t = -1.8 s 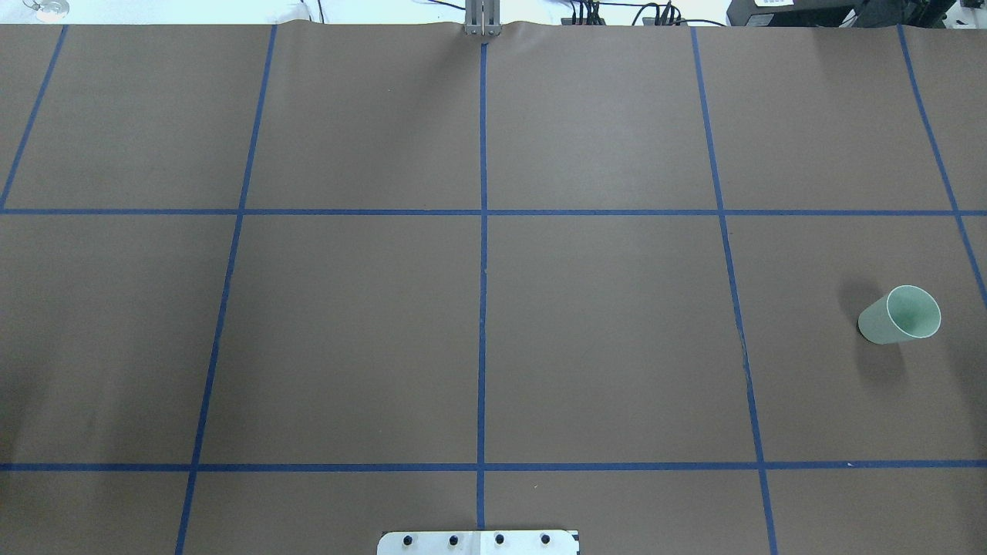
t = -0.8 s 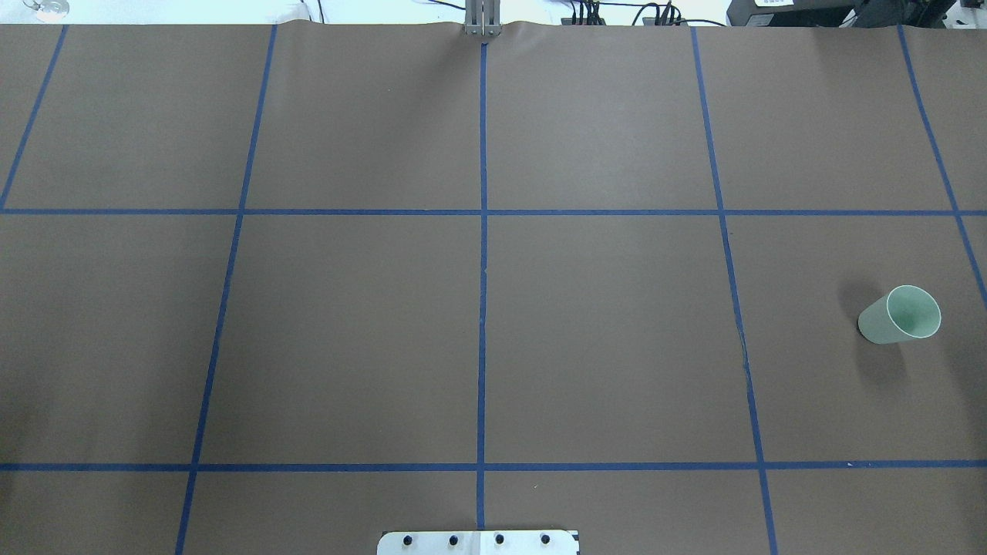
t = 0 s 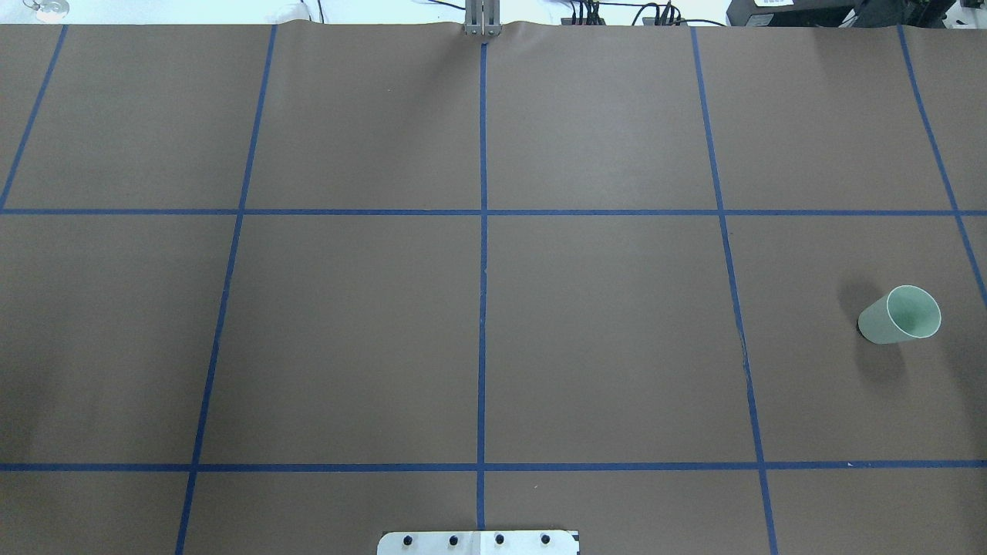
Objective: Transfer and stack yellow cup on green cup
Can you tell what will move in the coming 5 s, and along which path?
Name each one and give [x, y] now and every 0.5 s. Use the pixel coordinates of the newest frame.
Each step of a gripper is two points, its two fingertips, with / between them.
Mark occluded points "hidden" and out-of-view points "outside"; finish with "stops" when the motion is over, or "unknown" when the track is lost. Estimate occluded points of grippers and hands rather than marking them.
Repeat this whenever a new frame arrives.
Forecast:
yellow cup: hidden hidden hidden hidden hidden hidden hidden hidden [188, 52] [370, 194] [436, 246]
robot's left gripper: outside outside outside outside outside outside outside outside [199, 45]/[234, 77] [386, 188]/[408, 232] [456, 248]/[475, 296]
robot's right gripper: outside outside outside outside outside outside outside outside outside [961, 144]/outside [733, 111]/[778, 120]

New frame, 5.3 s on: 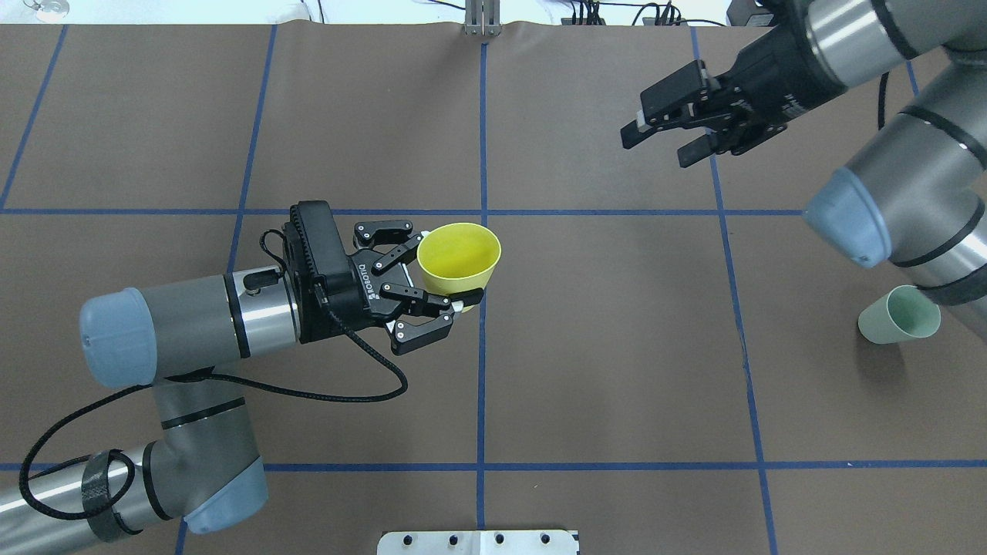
yellow cup: [458, 264] [461, 271] [463, 279] [466, 286] [465, 287] [465, 286] [465, 285] [464, 284] [461, 285] [475, 286] [513, 265]
robot's left gripper: [460, 250]/[480, 298] [465, 267]/[489, 312] [464, 269]/[488, 316] [464, 269]/[488, 316] [464, 269]/[488, 316] [465, 270]/[488, 317] [468, 265]/[490, 315] [466, 265]/[488, 316] [464, 266]/[485, 317] [452, 262]/[481, 331] [452, 262]/[480, 331]
robot's right gripper: [626, 139]/[679, 156] [493, 184]/[562, 200] [467, 227]/[539, 232] [478, 258]/[550, 250] [474, 288]/[545, 277] [471, 302]/[538, 289] [475, 306]/[529, 295] [474, 307]/[525, 295] [482, 301]/[502, 297] [492, 295]/[497, 294] [531, 274]/[535, 274]

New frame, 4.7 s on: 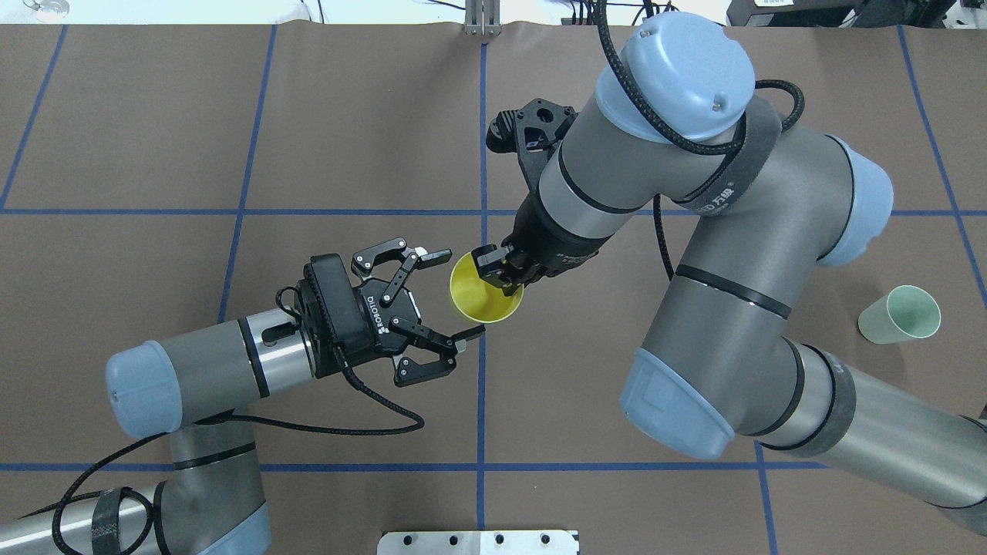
yellow cup: [486, 287] [536, 248] [594, 187] [632, 157] [687, 155] [744, 155] [799, 163] [852, 183] [901, 215] [930, 257] [932, 285]
robot's left gripper: [452, 262]/[480, 331] [451, 262]/[479, 330] [432, 242]/[467, 303] [394, 231]/[434, 281] [340, 207]/[384, 248] [239, 171]/[283, 209] [86, 153]/[135, 181] outside outside outside outside
robot's right gripper: [505, 288]/[510, 288] [556, 252]/[560, 252] [619, 191]/[622, 191] [654, 165]/[658, 165] [703, 146]/[706, 146] [764, 151]/[767, 150] [820, 164]/[824, 163] [869, 180]/[872, 179] [921, 210]/[923, 209] [954, 261]/[956, 259] [958, 283]/[960, 282]

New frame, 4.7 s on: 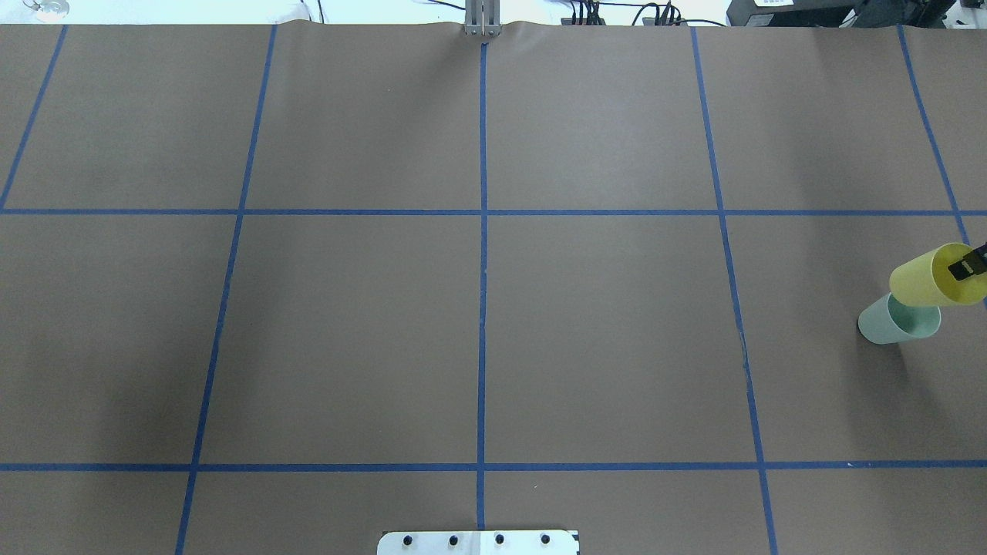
yellow cup: [939, 276] [927, 292] [914, 308] stops
robot's right gripper: [956, 272]/[958, 271] [963, 290]/[965, 289] [959, 292]/[969, 288] [954, 276]/outside outside outside outside outside stops

